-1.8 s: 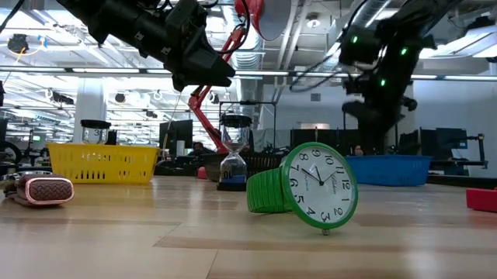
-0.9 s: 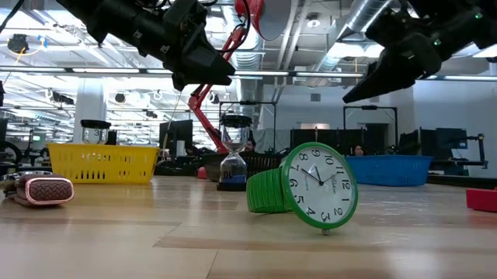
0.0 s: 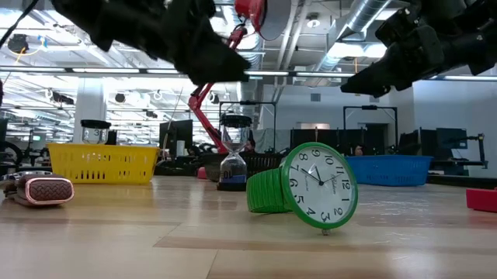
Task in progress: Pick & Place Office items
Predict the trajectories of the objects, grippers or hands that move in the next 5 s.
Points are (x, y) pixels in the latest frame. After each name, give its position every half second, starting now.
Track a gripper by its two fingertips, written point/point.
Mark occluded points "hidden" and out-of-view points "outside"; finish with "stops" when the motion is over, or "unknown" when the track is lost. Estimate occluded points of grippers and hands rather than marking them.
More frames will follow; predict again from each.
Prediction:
hourglass with blue sand: (234, 153) (234, 153) (234, 153) (234, 153) (234, 153) (234, 153) (234, 147) (228, 115) (190, 80) (159, 82) (147, 113)
robot's left gripper: (249, 79)/(250, 69) (251, 112)/(255, 104) (248, 120)/(251, 111) (246, 131)/(248, 125) (246, 131)/(248, 125) (246, 130)/(248, 126) (246, 130)/(248, 126) (239, 97)/(241, 88) (198, 62)/(200, 53) (168, 70)/(171, 65) (149, 107)/(157, 105)

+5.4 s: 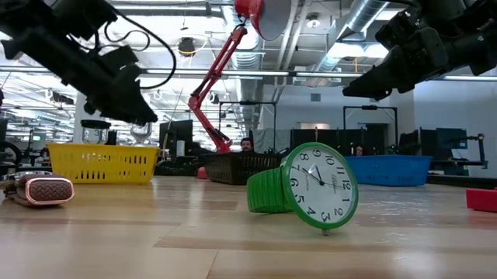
robot's left gripper: (147, 123)/(156, 121) (146, 127)/(155, 124) (142, 135)/(153, 131) (146, 129)/(157, 125) (159, 107)/(168, 103) (177, 83)/(184, 73) (215, 61)/(218, 44) (257, 66)/(260, 50) (285, 51)/(289, 37) (289, 97)/(293, 91) (288, 158)/(293, 161)

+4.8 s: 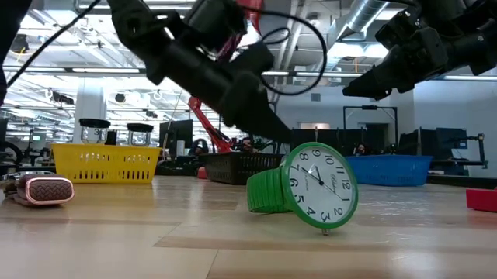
small flat black item: hidden hidden hidden hidden hidden hidden hidden (289, 104) (281, 73) (271, 73) (271, 79)
robot's left gripper: (291, 141)/(296, 141) (287, 153)/(293, 155) (288, 117)/(295, 113) (264, 96)/(267, 88) (260, 94)/(264, 87) (260, 94)/(264, 87) (261, 94)/(264, 86) (261, 95)/(264, 88) (266, 83)/(271, 73) (268, 79)/(272, 68) (265, 87)/(268, 79)
robot's right gripper: (349, 87)/(342, 93) (352, 94)/(346, 104) (340, 120)/(333, 124) (331, 150)/(321, 153) (315, 190)/(308, 189) (318, 195)/(313, 194) (313, 188)/(309, 188) (298, 150)/(294, 153) (285, 62)/(281, 71) (264, 76)/(263, 82) (271, 77)/(269, 83)

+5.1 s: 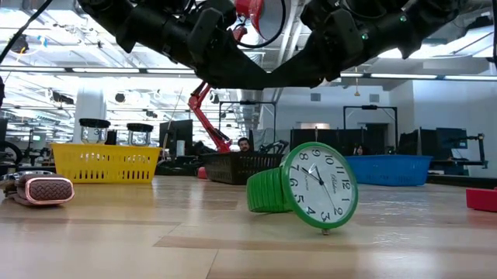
small flat black item: (271, 80) (270, 80) (270, 84) (267, 92) (252, 112) (246, 149) (248, 147) (250, 145) (236, 164) hidden hidden
robot's left gripper: (265, 87)/(268, 80) (265, 86)/(267, 81) (265, 87)/(267, 82) (260, 96)/(263, 91) (244, 115)/(252, 112) (237, 150)/(245, 149) (237, 153)/(245, 151) (239, 143)/(245, 143) (235, 165)/(242, 167) (233, 170)/(240, 170) (233, 175)/(240, 177)
robot's right gripper: (271, 78)/(269, 84) (271, 79)/(269, 84) (272, 81)/(270, 88) (315, 90)/(309, 97) (349, 123)/(345, 128) (347, 120)/(343, 124) (339, 114)/(335, 117) stops

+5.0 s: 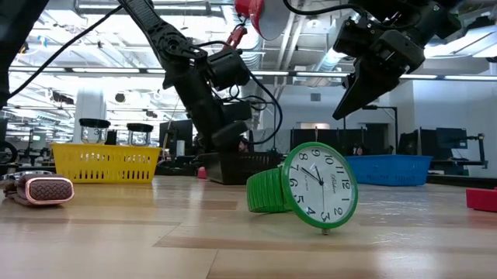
robot's left gripper: (233, 175)/(240, 177) (232, 175)/(240, 177) (231, 163)/(239, 164) (233, 157)/(241, 157) (237, 106)/(242, 103) (228, 74)/(230, 69) (213, 89)/(212, 84) (209, 93)/(207, 88) (211, 91)/(209, 86) (213, 89)/(211, 83) (215, 85)/(214, 80)
robot's right gripper: (339, 115)/(335, 118) (339, 115)/(335, 118) (340, 116)/(336, 119) (340, 116)/(336, 119) (339, 115)/(335, 118) (337, 113)/(333, 116) (332, 109)/(329, 112) (332, 108)/(328, 111) (406, 121)/(397, 126) outside outside

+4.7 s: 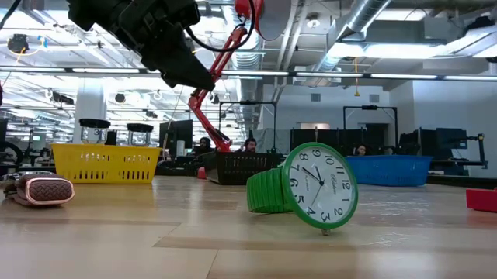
pink and white small container: hidden hidden hidden hidden hidden hidden (472, 68) (420, 88) (391, 117) (391, 152) hidden
robot's left gripper: (214, 88)/(212, 82) (216, 85)/(214, 79) (218, 82)/(216, 76) (219, 80)/(217, 74) (220, 79)/(218, 73) (220, 78)/(219, 72) stops
robot's right gripper: outside outside outside outside outside outside outside (395, 84)/(396, 84) (382, 111)/(382, 111) (392, 144)/(393, 144) (403, 172)/(404, 171)

